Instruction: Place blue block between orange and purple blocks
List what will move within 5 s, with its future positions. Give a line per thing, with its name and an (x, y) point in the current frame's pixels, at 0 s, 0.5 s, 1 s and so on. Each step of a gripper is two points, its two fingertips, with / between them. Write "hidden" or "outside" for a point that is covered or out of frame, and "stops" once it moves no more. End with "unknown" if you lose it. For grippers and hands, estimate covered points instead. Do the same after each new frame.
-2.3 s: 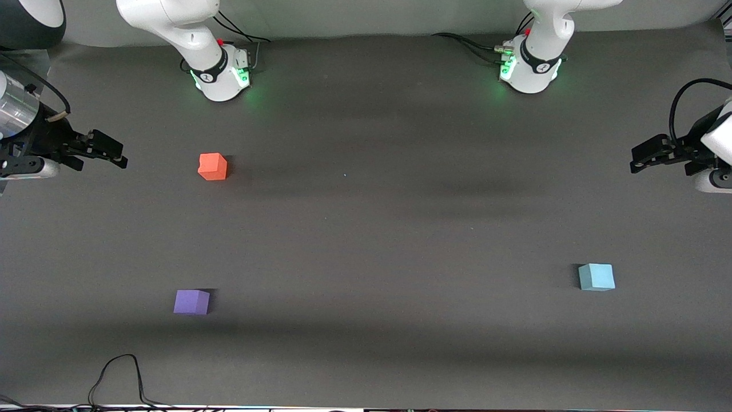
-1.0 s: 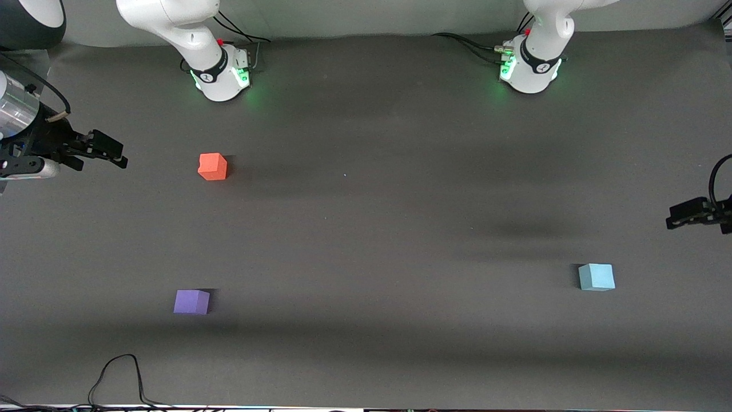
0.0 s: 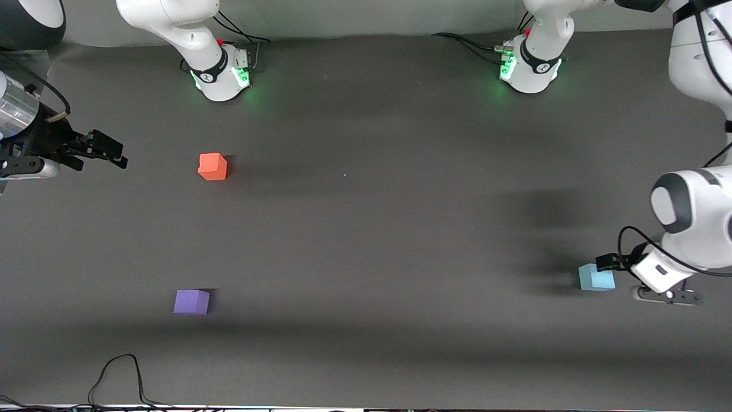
light blue block: (596, 277) (596, 277) (596, 277) (597, 276) (602, 273) (584, 266) (463, 234) (379, 213) (353, 214) (353, 217) hidden
robot's left gripper: (602, 268)/(638, 272) (582, 267)/(615, 270) (582, 273)/(615, 276) (585, 279)/(607, 281) (595, 285)/(615, 286) (584, 268)/(607, 269) (445, 236)/(466, 233) (354, 212)/(373, 211) (345, 218)/(361, 218) (339, 221)/(368, 220) (388, 242)/(425, 239)

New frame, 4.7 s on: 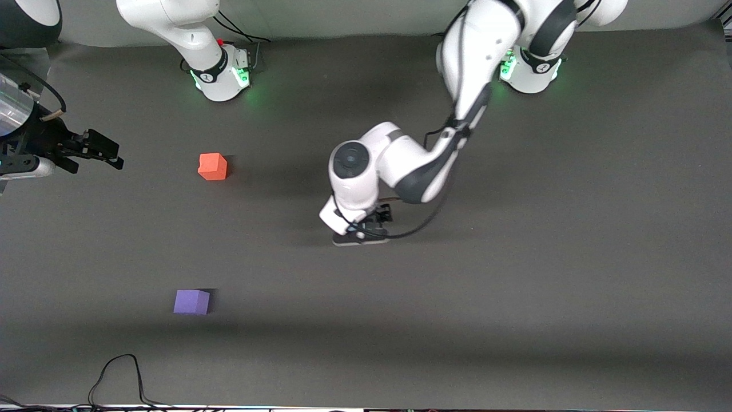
light blue block: hidden (353, 217) (353, 217) (353, 217) (353, 217) (351, 217) (341, 214) (304, 212) (214, 215) (197, 224) (199, 225)
robot's left gripper: (346, 226)/(378, 224) (459, 258)/(498, 255) (607, 242)/(650, 243) (644, 198)/(695, 199) (650, 179)/(703, 179) (640, 175)/(694, 176) stops
robot's right gripper: (79, 169)/(121, 166) (109, 177)/(150, 166) (222, 183)/(261, 175) (307, 199)/(342, 195) (328, 213)/(359, 212) (338, 215)/(365, 215) (342, 219)/(359, 219) (296, 214)/(316, 215) (202, 212)/(222, 210) (187, 222)/(205, 220) (197, 226)/(213, 224)

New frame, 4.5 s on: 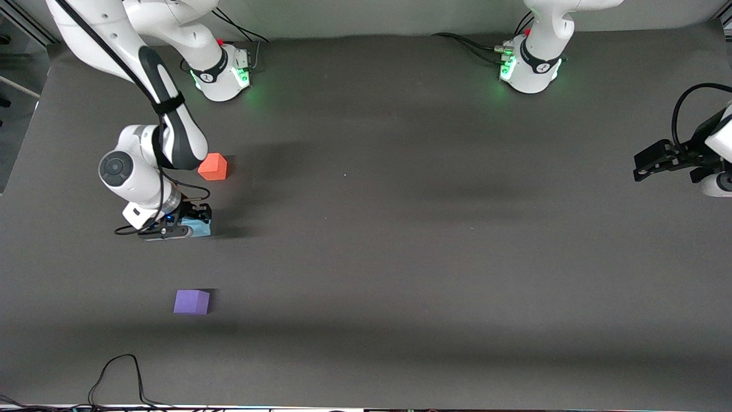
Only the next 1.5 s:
robot's right gripper: (187, 222)/(205, 220) (197, 226)/(213, 224) (191, 227)/(219, 224) (170, 213)/(199, 207)

